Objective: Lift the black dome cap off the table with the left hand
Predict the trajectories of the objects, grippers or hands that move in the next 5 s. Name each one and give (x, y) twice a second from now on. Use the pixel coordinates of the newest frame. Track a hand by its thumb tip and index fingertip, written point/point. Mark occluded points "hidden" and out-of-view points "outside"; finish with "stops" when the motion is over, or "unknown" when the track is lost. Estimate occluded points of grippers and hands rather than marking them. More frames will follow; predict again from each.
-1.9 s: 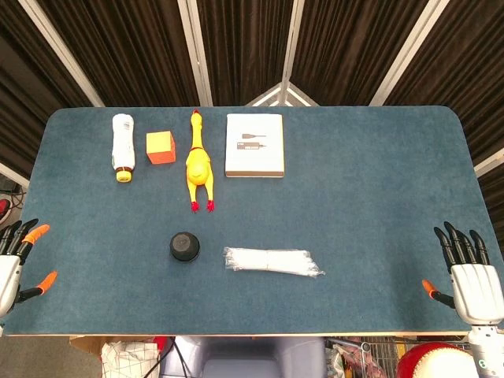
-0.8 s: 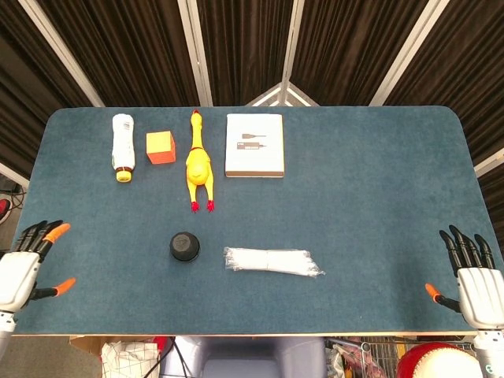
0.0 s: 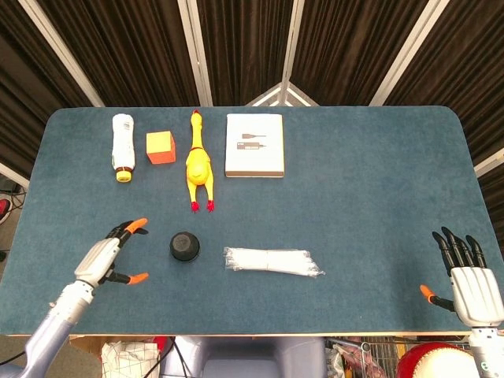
left hand: (148, 274)/(146, 220) (164, 272)/(161, 221) (176, 270)/(171, 220) (180, 271)/(175, 221) (180, 271)/(176, 221) (185, 270)/(183, 221) (183, 268)/(182, 218) (185, 268)/(184, 219) (190, 269)/(189, 219) (187, 264)/(185, 217) (188, 264)/(186, 217)
right hand: (421, 285)/(433, 232) (419, 286)/(431, 232) (418, 286)/(430, 232) (417, 286)/(428, 233) (413, 287)/(424, 234) (411, 286)/(421, 233) (408, 287)/(418, 234) stops

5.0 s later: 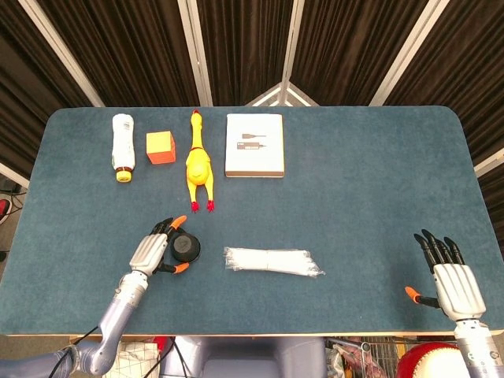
black dome cap: (185, 247) (182, 241) (184, 232) (206, 231) (159, 228) (166, 233) (159, 223) (165, 231) (167, 233) (166, 236) (157, 245)
black round base: (186, 249) (184, 242) (186, 234) (208, 232) (163, 229) (170, 235) (164, 224) (169, 233) (171, 235) (170, 237) (159, 246)
left hand: (188, 264)/(186, 217) (186, 258)/(183, 210) (188, 252)/(187, 202) (208, 252)/(211, 201) (166, 250)/(164, 200) (173, 256)/(172, 207) (169, 246)/(165, 197) (172, 253)/(172, 209) (174, 255)/(174, 211) (172, 256)/(173, 215) (162, 264)/(163, 226)

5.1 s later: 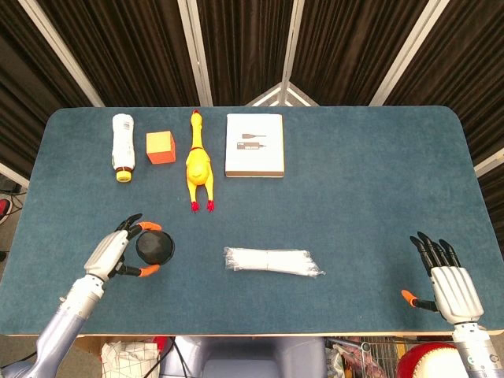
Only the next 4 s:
black dome cap: (154, 246) (153, 238) (168, 245) (164, 243) (164, 243) (162, 242) (168, 236) (190, 232) (204, 236)
black round base: (157, 248) (155, 240) (169, 247) (165, 244) stops
left hand: (159, 266)/(161, 228) (157, 257)/(158, 220) (170, 263)/(172, 228) (167, 263)/(169, 216) (161, 259)/(162, 213) (166, 253)/(168, 213) (174, 246)/(175, 207) (193, 244)/(196, 203) (200, 253)/(205, 208)

